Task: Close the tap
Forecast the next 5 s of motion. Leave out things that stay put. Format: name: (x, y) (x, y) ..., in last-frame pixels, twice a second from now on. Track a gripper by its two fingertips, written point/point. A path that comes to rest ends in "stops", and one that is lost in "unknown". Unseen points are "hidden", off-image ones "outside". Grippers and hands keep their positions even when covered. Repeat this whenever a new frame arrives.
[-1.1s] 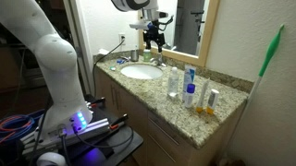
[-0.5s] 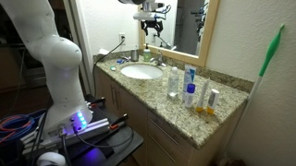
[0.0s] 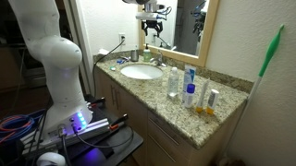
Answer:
gripper: (158, 37)/(147, 36) (154, 44)/(145, 41) (153, 49)/(145, 45) (157, 51)/(149, 47) (159, 53)/(152, 49) (161, 51)/(155, 48) (161, 52)/(155, 48) (160, 54)/(155, 51) (158, 53)/(156, 52) (156, 56)/(154, 55) (154, 57)/(152, 56)

